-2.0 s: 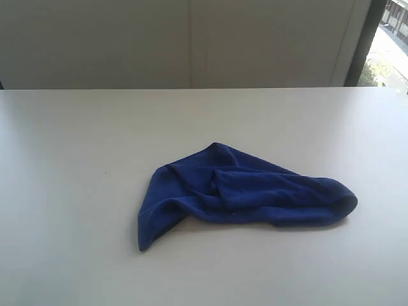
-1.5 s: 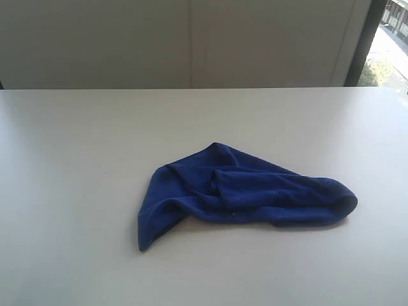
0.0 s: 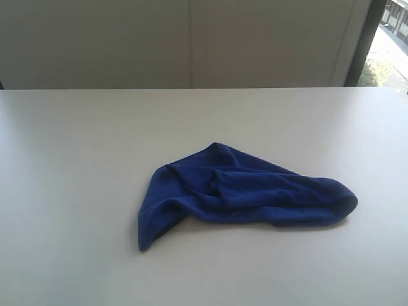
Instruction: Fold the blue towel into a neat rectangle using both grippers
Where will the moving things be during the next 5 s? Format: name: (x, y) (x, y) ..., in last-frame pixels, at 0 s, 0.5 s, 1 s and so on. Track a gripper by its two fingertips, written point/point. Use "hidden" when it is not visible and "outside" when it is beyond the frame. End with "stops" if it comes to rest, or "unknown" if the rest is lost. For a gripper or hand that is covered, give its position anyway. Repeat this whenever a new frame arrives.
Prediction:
blue towel: (236, 192) (236, 192) (236, 192) (236, 192) (236, 192) (236, 192) (237, 191) (239, 190) (209, 168) (167, 142) (159, 136)
robot's left gripper: outside outside outside/(2, 111) (54, 190)/(56, 192) (158, 215)/(162, 227) (162, 206)/(168, 227) (156, 195)/(159, 224) (158, 194)/(159, 199) (142, 61)/(144, 68) outside outside

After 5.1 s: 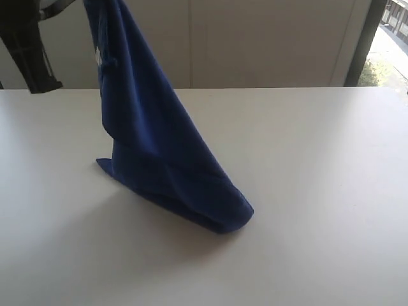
blue towel: (159, 135) (102, 133) (104, 147) (105, 159) (105, 164) (106, 167) (158, 153) (209, 138) (228, 146) (228, 193) (232, 230)
robot's left gripper: outside outside outside outside/(11, 3) (9, 3)/(13, 11) (11, 8)/(14, 17) (6, 5)/(10, 14) outside/(8, 2) (33, 59)/(36, 67) (18, 167)/(20, 173) (42, 183)/(45, 189)
robot's right gripper: outside outside (331, 160)/(331, 160) (257, 207)/(258, 184) (216, 226)/(214, 202) (206, 242)/(205, 221) (227, 151)/(227, 150) (350, 79)/(351, 78) outside outside (318, 131)/(318, 131)

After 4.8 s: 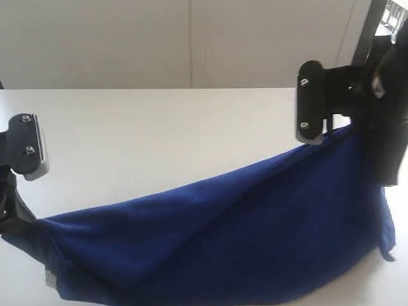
blue towel: (236, 233) (226, 227) (225, 217) (239, 203) (244, 196) (240, 199) (240, 199) (242, 198) (234, 200) (198, 217) (171, 229)
robot's left gripper: (38, 198)/(41, 204) (30, 185)/(48, 212) (36, 176)/(61, 202) (88, 182)/(107, 212) (90, 198)/(109, 227) (94, 201)/(113, 224) (121, 184)/(123, 185) (126, 192)/(127, 194) (118, 210)/(120, 212) (88, 251)/(90, 252) (18, 271)/(21, 272)
robot's right gripper: (357, 130)/(357, 130) (286, 139)/(286, 138) (293, 108)/(305, 79) (331, 111)/(358, 83) (322, 118)/(357, 90) (348, 94)/(398, 73) (364, 169)/(378, 162) (367, 223)/(378, 217) (361, 217)/(372, 211) (376, 197)/(385, 193) (389, 180)/(390, 179)

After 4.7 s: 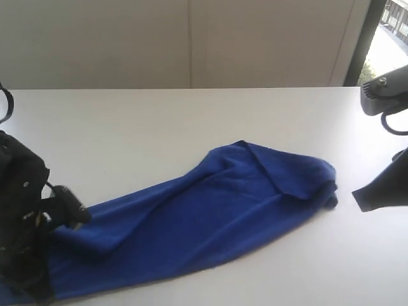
blue towel: (177, 226) (166, 230) (155, 235) (153, 233) (150, 230) (156, 233) (163, 236) (172, 241) (174, 241) (177, 238) (182, 234)
robot's left gripper: (46, 277)/(47, 279) (40, 238)/(42, 239) (79, 245)/(81, 247) (96, 232)/(98, 233) (87, 196)/(89, 197) (87, 195)/(89, 196) (87, 195)/(89, 196) (89, 201)/(91, 202) (117, 208)/(118, 209) (110, 198)/(112, 199) (99, 194)/(101, 195)
robot's right gripper: (392, 184)/(398, 181) (356, 190)/(357, 190) (336, 184)/(336, 184) (303, 200)/(318, 194) (287, 225)/(300, 215) (280, 222)/(292, 213) (322, 225)/(323, 224) (366, 228)/(367, 226) (368, 230)/(369, 228) (398, 251)/(400, 250) (397, 251)/(398, 249)

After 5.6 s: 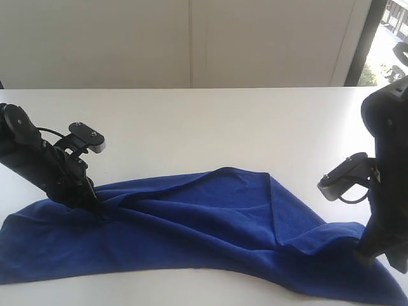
blue towel: (194, 235) (194, 235) (194, 235) (194, 235) (200, 232) (209, 225) (215, 217) (213, 217) (210, 216) stops
robot's left gripper: (96, 191)/(97, 192) (95, 191)/(97, 192) (95, 191)/(97, 192) (96, 191)/(97, 192) (96, 191)/(97, 192) (95, 192)/(97, 192) (95, 192)/(97, 192) (92, 178)/(94, 179) (81, 136)/(99, 153) (80, 178)/(90, 205) (81, 173)/(90, 188)
robot's right gripper: (397, 270)/outside (314, 243)/(329, 230) (294, 247)/(305, 221) (287, 259)/(297, 232) (319, 180)/(319, 179) (338, 149)/(338, 148) (336, 138)/(338, 133) (336, 97)/(360, 75) (269, 183)/(278, 177) (266, 214)/(272, 210) (265, 227)/(271, 224)

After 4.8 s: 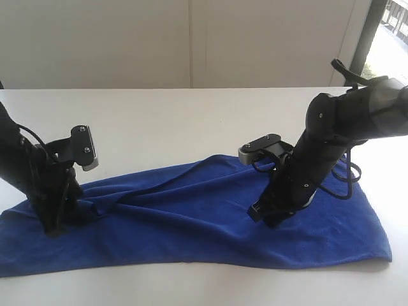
blue towel: (210, 216) (206, 214) (195, 209) stops
robot's left gripper: (80, 180)/(92, 205) (83, 168)/(84, 170) (70, 118)/(72, 121) (24, 106)/(53, 128) (88, 147)/(90, 148) (61, 153)/(63, 154) (25, 145)/(28, 146) (74, 163)/(76, 163) (47, 149)/(49, 149) (31, 145)/(33, 146) (46, 125)/(48, 125)
robot's right gripper: (266, 226)/(271, 222) (266, 229)/(271, 226) (266, 230)/(271, 226) (266, 230)/(271, 227) (266, 230)/(271, 227) (266, 230)/(271, 227) (266, 230)/(271, 227) (266, 230)/(271, 227) (266, 234)/(272, 231) (269, 236)/(274, 233) (274, 192)/(277, 190)

